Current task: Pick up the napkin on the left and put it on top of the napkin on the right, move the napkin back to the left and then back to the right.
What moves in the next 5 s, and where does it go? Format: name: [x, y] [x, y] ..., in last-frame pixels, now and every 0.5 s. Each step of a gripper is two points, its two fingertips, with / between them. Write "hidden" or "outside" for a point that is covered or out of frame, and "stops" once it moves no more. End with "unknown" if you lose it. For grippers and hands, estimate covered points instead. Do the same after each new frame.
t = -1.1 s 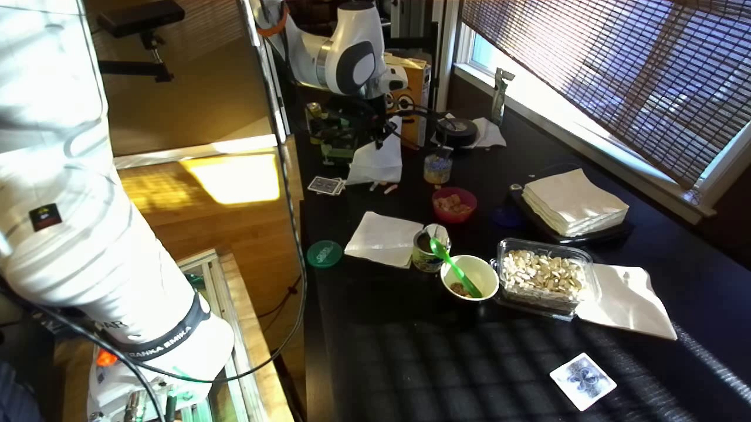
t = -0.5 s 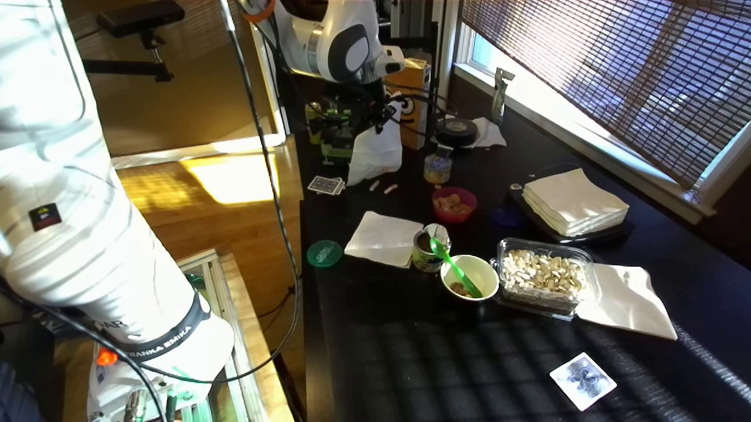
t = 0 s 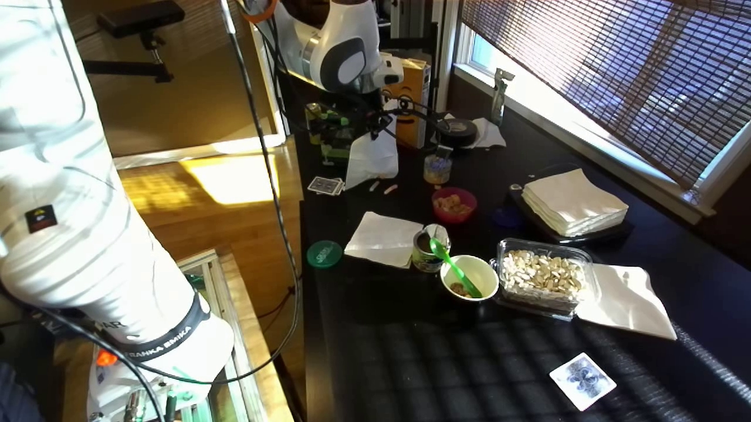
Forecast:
white paper napkin: [374, 154] [376, 152] [375, 149] [364, 136] [360, 129] [366, 146] [378, 170] [383, 196] [380, 220] [377, 241] [377, 241]
gripper: [376, 137]/[376, 136] [379, 131]/[379, 131] [377, 133]/[376, 132] [363, 111]/[363, 111] [357, 101]/[357, 101] [362, 121]/[362, 120] [379, 151]/[379, 151] [380, 178]/[379, 177] [367, 188]/[357, 183] [363, 161]/[341, 152] [363, 146]/[339, 137]

